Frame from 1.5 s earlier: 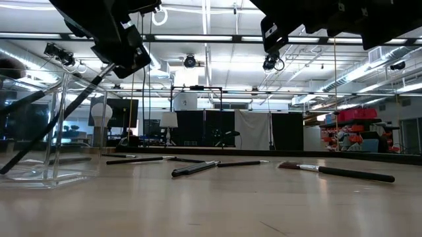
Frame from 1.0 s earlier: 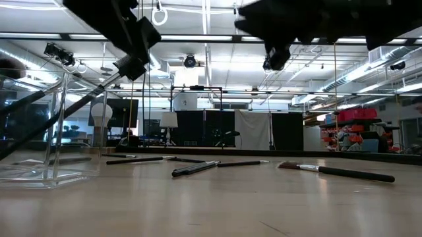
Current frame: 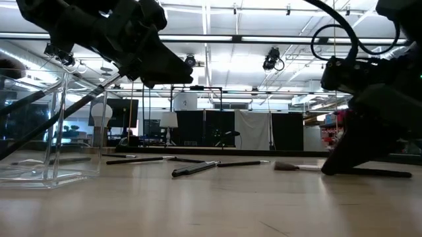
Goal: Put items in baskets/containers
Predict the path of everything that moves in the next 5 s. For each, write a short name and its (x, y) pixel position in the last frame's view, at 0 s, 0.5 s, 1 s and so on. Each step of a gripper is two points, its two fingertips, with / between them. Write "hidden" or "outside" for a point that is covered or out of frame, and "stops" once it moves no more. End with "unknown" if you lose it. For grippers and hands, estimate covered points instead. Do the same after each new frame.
brown-bristled blush brush: (343, 170) hidden hidden hidden hidden hidden (197, 1) hidden (1, 30) (1, 40) (1, 47)
robot's left gripper: (192, 79)/(191, 72) (193, 78)/(191, 70) (194, 74)/(193, 66) (195, 6)/outside outside outside outside outside outside (9, 56)/outside (27, 26)/outside
robot's right gripper: (321, 182)/(323, 177) (322, 188)/(322, 185) (300, 165)/(300, 165) outside outside outside outside (212, 5)/(209, 21) (211, 9)/(209, 23) stops

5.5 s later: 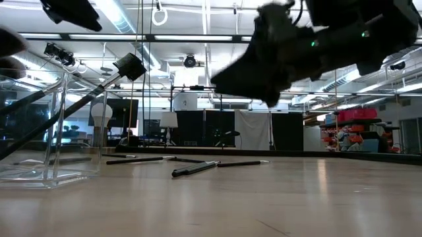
fine-tipped black makeup brush: (243, 163) (244, 163) (246, 163) (249, 164) (248, 164) (250, 164) (249, 164) (250, 164) (257, 163) (265, 163) (265, 163)
robot's left gripper: (101, 29)/(98, 20) (126, 67)/(129, 68) (139, 77)/(145, 80) (141, 73)/(148, 76) stops
robot's right gripper: (212, 82)/(215, 91) (247, 145)/(259, 153) (248, 158)/(262, 164) (237, 155)/(248, 159) (252, 141)/(262, 146) (257, 162)/(258, 162) (240, 146)/(241, 146) (241, 152)/(250, 153) (243, 174)/(251, 171) (241, 168)/(245, 166) (259, 175)/(261, 171)

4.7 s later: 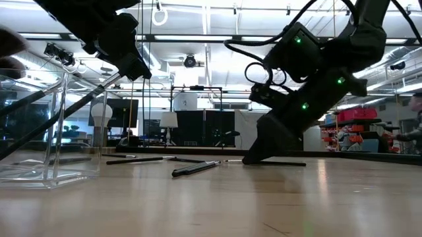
fine-tipped black makeup brush: (265, 163) (265, 163) (261, 145) (250, 100) (239, 55) (232, 28) hidden hidden hidden hidden hidden
robot's left gripper: (143, 72)/(150, 75) (143, 72)/(150, 75) (143, 72)/(150, 75) (142, 73)/(149, 76) (162, 71)/(167, 74) (216, 34)/(218, 34) (223, 1)/outside outside outside outside outside
robot's right gripper: (248, 168)/(252, 164) (264, 177)/(265, 175) (260, 178)/(261, 177) (255, 172)/(255, 172) (237, 89)/(237, 89) outside outside outside (224, 7)/(224, 8) (233, 37)/(230, 48) (245, 50)/(242, 62)

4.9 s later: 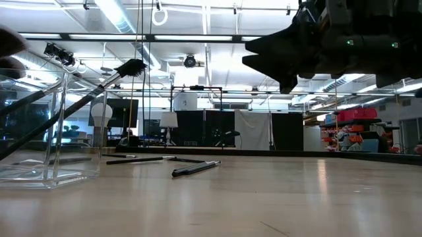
robot's left gripper: outside outside (1, 45)/outside (29, 67)/(20, 61) (88, 73)/(67, 55) (153, 81)/(151, 80) (163, 125)/(164, 124) (160, 142)/(163, 144) (157, 164)/(162, 168) (158, 170)/(159, 170) (170, 121)/(170, 120)
robot's right gripper: (245, 48)/(242, 61) (245, 50)/(242, 60) (244, 49)/(242, 60) (244, 50)/(242, 61) (244, 51)/(242, 61) (244, 79)/(243, 90) (223, 96)/(231, 105) stops

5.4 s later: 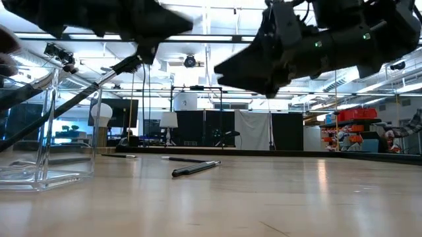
eyebrow comb brush: (62, 109) (62, 109) (62, 109) (62, 109) (62, 109) (62, 109) (62, 109) (59, 109) (54, 107) stops
fine-tipped black makeup brush: (16, 96) (16, 96) (16, 96) (16, 96) (16, 96) (16, 96) (16, 96) (14, 96) (9, 96) stops
thin black makeup brush: hidden hidden hidden (175, 40) (183, 53) (185, 46) (126, 20) (64, 34) (29, 87) (13, 93) (12, 93)
clear acrylic holder: (40, 129) (40, 129) (40, 129) (40, 129) (40, 129) (40, 129) (40, 129) (38, 129) (33, 129) stops
robot's left gripper: (192, 26)/(192, 25) outside outside (199, 20)/(197, 10) (196, 42)/(193, 32) (198, 30)/(198, 29) outside (119, 2)/outside (111, 42)/(110, 39) (111, 55)/(107, 37) (139, 28)/(135, 7)
robot's right gripper: (214, 70)/(217, 80) (159, 32)/(169, 45) (158, 21)/(163, 28) (161, 57)/(162, 58) (171, 77)/(172, 77) (174, 87)/(176, 88) (192, 81)/(199, 85) (189, 74)/(195, 78) stops

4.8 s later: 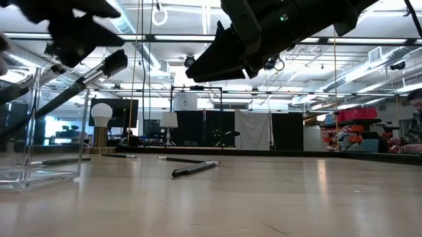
long black makeup brush: (119, 156) (119, 156) (119, 156) (122, 156) (126, 155) (124, 160) (117, 169) (117, 169) (117, 169) (130, 167) (169, 162)
black brush with silver ferrule: (194, 168) (194, 168) (194, 168) (194, 168) (194, 168) (195, 168) (197, 169) (197, 169) (197, 169) (205, 169) (206, 169)
small pointed black brush: (200, 169) (200, 169) (200, 169) (200, 169) (200, 169) (209, 169) (234, 170) (276, 174) (318, 178) (366, 183) hidden
robot's left gripper: (125, 43)/(120, 19) (145, 73)/(142, 65) (133, 124)/(124, 126) (131, 153)/(126, 155) (138, 156)/(137, 156) (158, 145)/(158, 145) (164, 135)/(164, 135) (165, 96)/(165, 96) (148, 84)/(147, 84) (145, 83)/(145, 83) (139, 89)/(139, 89)
robot's right gripper: (188, 74)/(195, 78) (188, 75)/(194, 79) (188, 75)/(194, 79) (188, 75)/(195, 79) (188, 75)/(195, 80) (197, 91)/(202, 93) (206, 104)/(209, 108) (179, 116)/(183, 121) (128, 168)/(137, 165) (143, 176)/(144, 175) (174, 166)/(174, 166)

